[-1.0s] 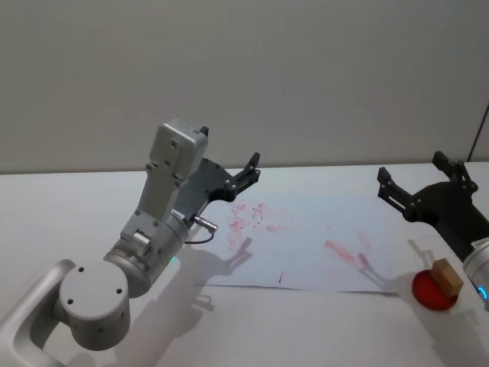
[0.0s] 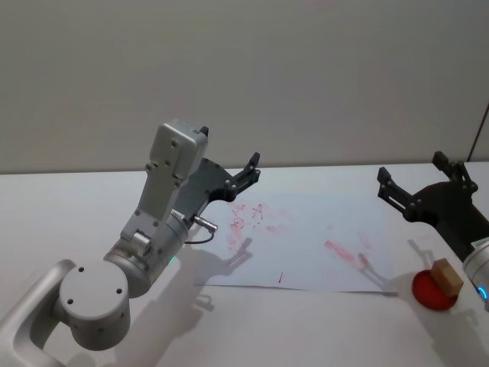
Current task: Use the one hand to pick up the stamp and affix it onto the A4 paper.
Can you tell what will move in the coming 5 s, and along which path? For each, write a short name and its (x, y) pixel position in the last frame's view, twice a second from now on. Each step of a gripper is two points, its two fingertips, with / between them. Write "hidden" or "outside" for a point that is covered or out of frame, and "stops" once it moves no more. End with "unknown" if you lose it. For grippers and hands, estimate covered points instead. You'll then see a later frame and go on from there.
wooden stamp: (447, 278) (447, 278) (447, 278) (447, 278) (447, 278) (447, 278) (447, 278) (446, 277) (438, 269) (431, 261) (403, 241)
robot's right gripper: (381, 175)/(433, 159) (381, 175)/(433, 159) (403, 190)/(455, 175) (417, 231)/(467, 213) (432, 274)/(481, 254) (435, 287)/(482, 265) (422, 287)/(467, 264) (423, 285)/(462, 265) (433, 279)/(451, 270) (427, 269)/(437, 264) (388, 235)/(398, 230)

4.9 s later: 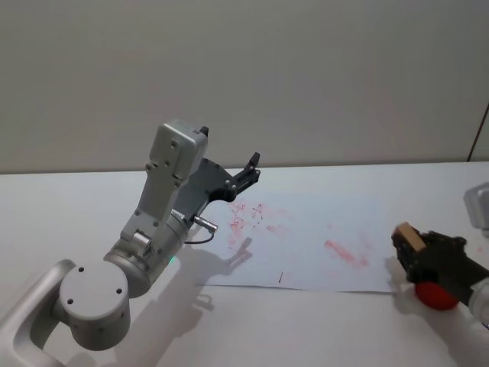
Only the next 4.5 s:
wooden stamp: (410, 242) (378, 236) (362, 247) (359, 243) (368, 230) (404, 217) (436, 250) (449, 269) (450, 278) (451, 284)
white A4 paper with red marks: (296, 241) (296, 241) (294, 239) (292, 235) (292, 228) (291, 231) stops
robot's right gripper: (397, 241)/(407, 236) (367, 236)/(377, 231) (353, 249)/(362, 244) (349, 250)/(358, 246) (354, 226)/(364, 223) (396, 215)/(406, 212) (430, 253)/(440, 249) (440, 274)/(450, 270) (434, 284)/(458, 273) (426, 291)/(468, 271)

